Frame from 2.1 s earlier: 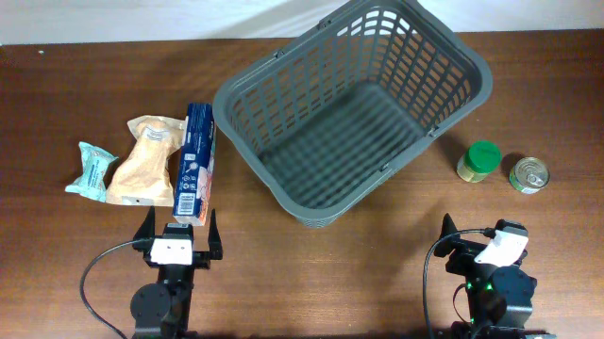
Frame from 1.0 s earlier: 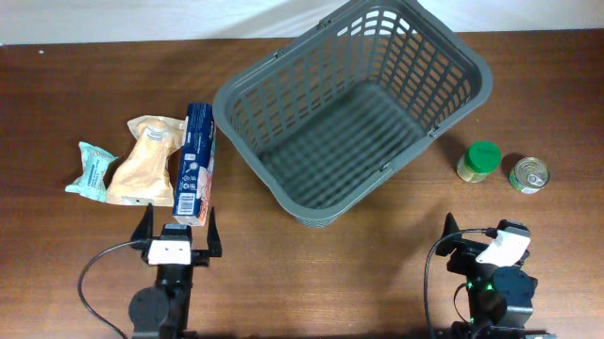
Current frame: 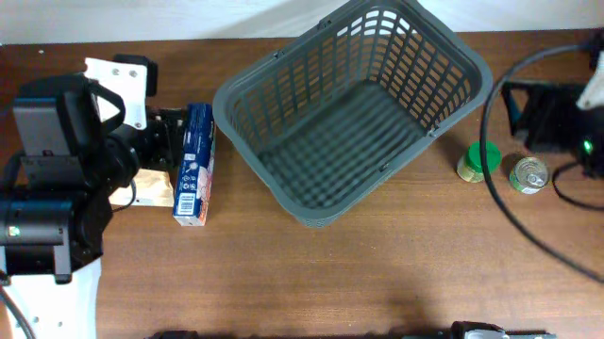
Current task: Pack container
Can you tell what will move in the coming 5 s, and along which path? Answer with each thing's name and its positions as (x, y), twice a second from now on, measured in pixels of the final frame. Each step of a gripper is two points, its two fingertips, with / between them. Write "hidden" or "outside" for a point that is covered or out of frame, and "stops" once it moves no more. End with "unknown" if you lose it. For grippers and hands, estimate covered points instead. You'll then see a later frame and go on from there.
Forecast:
grey plastic basket: (351, 109) (351, 109) (351, 109) (350, 107) (355, 92) (361, 83) (358, 83) (355, 83) (348, 83) (338, 83) (334, 83)
robot's left gripper: (156, 111)/(184, 113) (248, 182)/(248, 182) (333, 256)/(333, 256) (336, 230)/(336, 230) (305, 192)/(305, 192) (266, 165)/(266, 165) (154, 137)/(154, 137) (144, 126)/(144, 126) (144, 131)/(144, 131) (95, 140)/(126, 134) (149, 145)/(191, 144)
robot's right gripper: (509, 85)/(546, 87) (490, 81)/(490, 81) (457, 67)/(457, 67) (456, 94)/(456, 94) (459, 114)/(459, 114) (448, 107)/(448, 108) (540, 67)/(540, 67) (487, 65)/(487, 65) (456, 62)/(456, 62) (538, 73)/(538, 73) outside

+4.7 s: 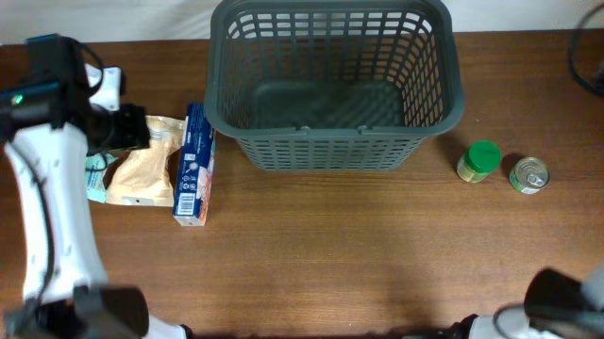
blue tissue multipack: (194, 164) (194, 164) (195, 164) (185, 152) hidden hidden hidden (324, 90) stops
robot's left gripper: (118, 139)/(152, 134) (157, 151)/(197, 151) (180, 158)/(217, 167) (189, 167)/(193, 168) (143, 22)/(151, 24) (333, 12)/(335, 21) (323, 76)/(323, 83) (298, 33)/(318, 76) (59, 51)/(119, 52) (117, 138)/(156, 134) (116, 151)/(151, 146)
robot's right gripper: (601, 71)/outside outside stops

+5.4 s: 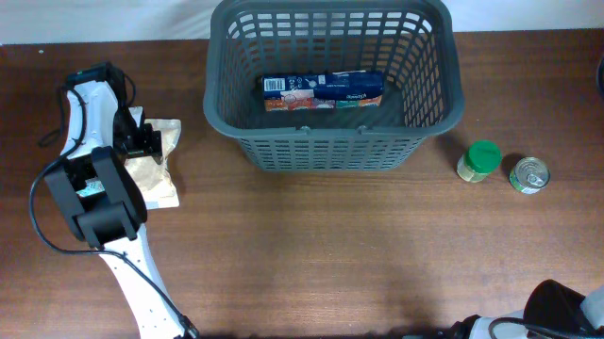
beige food pouch: (145, 166) (150, 168) (152, 169) (152, 169) (152, 169) (147, 133) (142, 89) (136, 45) (224, 39) (295, 88) (351, 127)
robot's left gripper: (125, 168)/(159, 162) (127, 173)/(164, 168) (120, 159)/(159, 154) (122, 148)/(166, 146) (127, 162)/(169, 160) (133, 174)/(174, 171) (154, 171)/(155, 171) (134, 45)/(134, 45) (302, 20)/(302, 20) (352, 116)/(353, 124) (287, 15)/(315, 52)

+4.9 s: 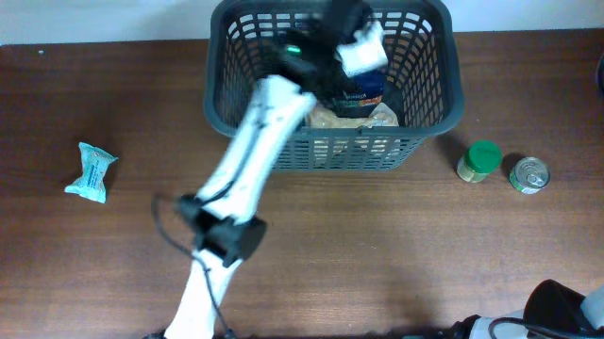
small teal packet: (92, 172) (92, 172) (92, 172) (93, 172) (93, 120) hidden (283, 116) (278, 118) stops
robot's left gripper: (325, 47)/(343, 83) (102, 29)/(152, 43) (56, 162)/(102, 153) (85, 181)/(117, 178) (96, 167)/(97, 166) outside (314, 68)/(315, 70) (279, 97)/(295, 136) (222, 5)/(270, 46) (3, 50)/(69, 42) (31, 84)/(87, 73)
robot's right gripper: outside outside outside outside outside outside outside outside outside (583, 97)/outside (526, 148)/(565, 175)

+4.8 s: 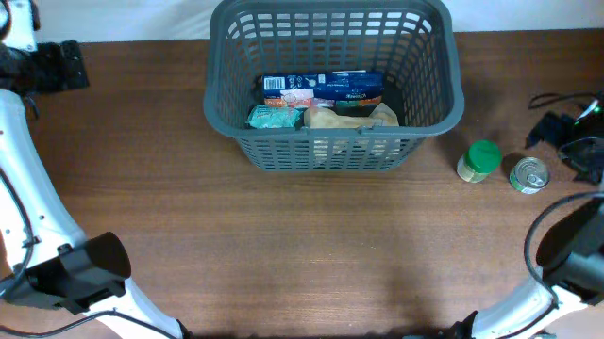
small tin can: (528, 175) (528, 175) (528, 175) (528, 175) (528, 175) (528, 175) (530, 176) (531, 174) (554, 59) hidden (362, 117)
robot's right gripper: (530, 147)/(571, 176) (523, 147)/(559, 174) (513, 156)/(547, 183) (508, 164)/(539, 193) (509, 163)/(539, 192) (511, 166)/(539, 192) (514, 170)/(535, 191) (519, 166)/(538, 186) (491, 24)/(526, 37) (350, 80)/(380, 78) (366, 65)/(416, 62)

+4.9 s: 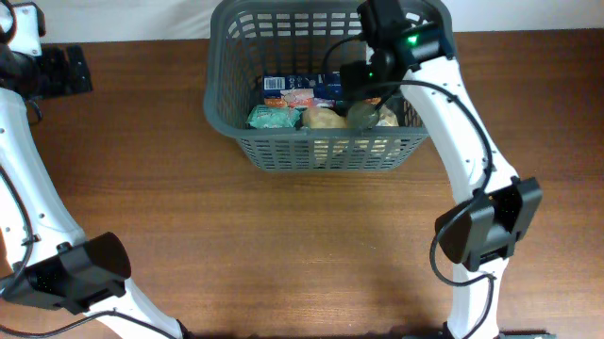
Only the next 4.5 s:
green-lidded jar: hidden hidden (478, 161) (478, 161) (478, 161) (515, 120) (508, 83) (358, 84) (337, 119) (333, 122)
robot's right gripper: (352, 86)/(398, 82) (587, 36)/outside (476, 128)/(515, 150) (464, 145)/(499, 167) (465, 151)/(493, 170) (468, 157)/(488, 171) (528, 22)/(560, 37) (330, 85)/(356, 80) (328, 69)/(378, 59) (453, 46)/(538, 30)

